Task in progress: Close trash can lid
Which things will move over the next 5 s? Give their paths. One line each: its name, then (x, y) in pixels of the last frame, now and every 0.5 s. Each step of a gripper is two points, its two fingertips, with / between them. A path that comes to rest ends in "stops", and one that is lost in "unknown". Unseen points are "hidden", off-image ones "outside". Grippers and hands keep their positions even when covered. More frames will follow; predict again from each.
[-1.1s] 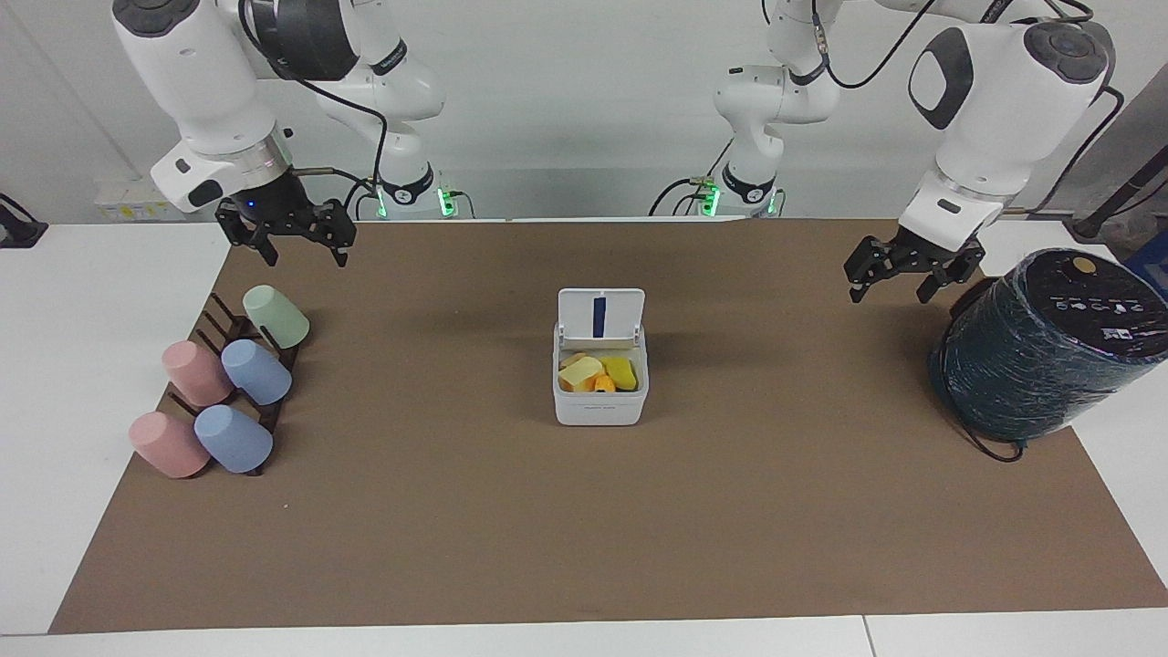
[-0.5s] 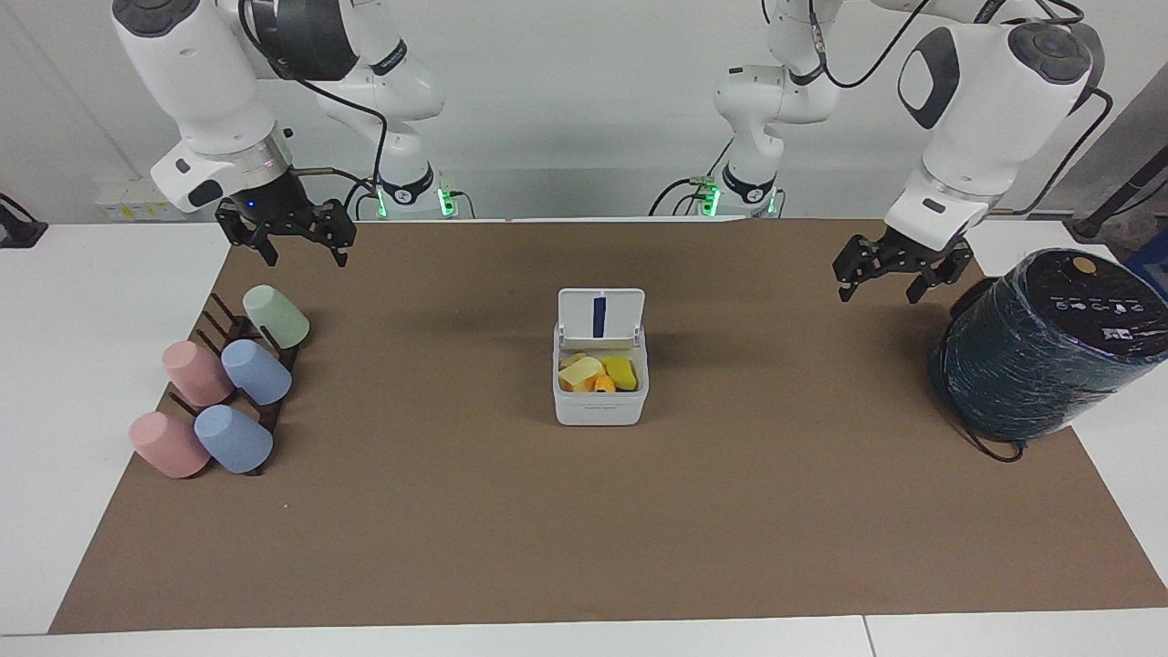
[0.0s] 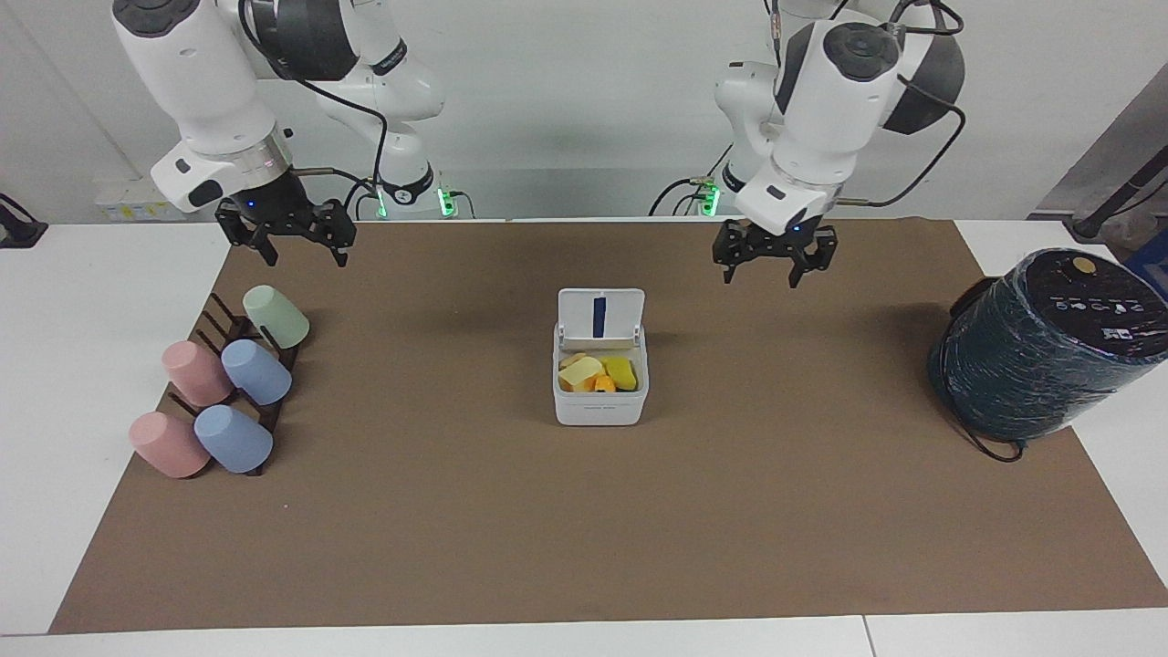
white trash can lid: (600, 316) (600, 316) (600, 318) (600, 325) (600, 337) (600, 350) stops
right gripper: (726, 283)/(794, 287) (694, 278)/(736, 278) (631, 288)/(635, 289) (610, 317)/(615, 317) (600, 345)/(606, 345) (600, 362)/(606, 362) (599, 372)/(604, 372) (599, 374)/(605, 374) (673, 379)/(679, 379) (754, 377)/(760, 378) (815, 353)/(852, 354)

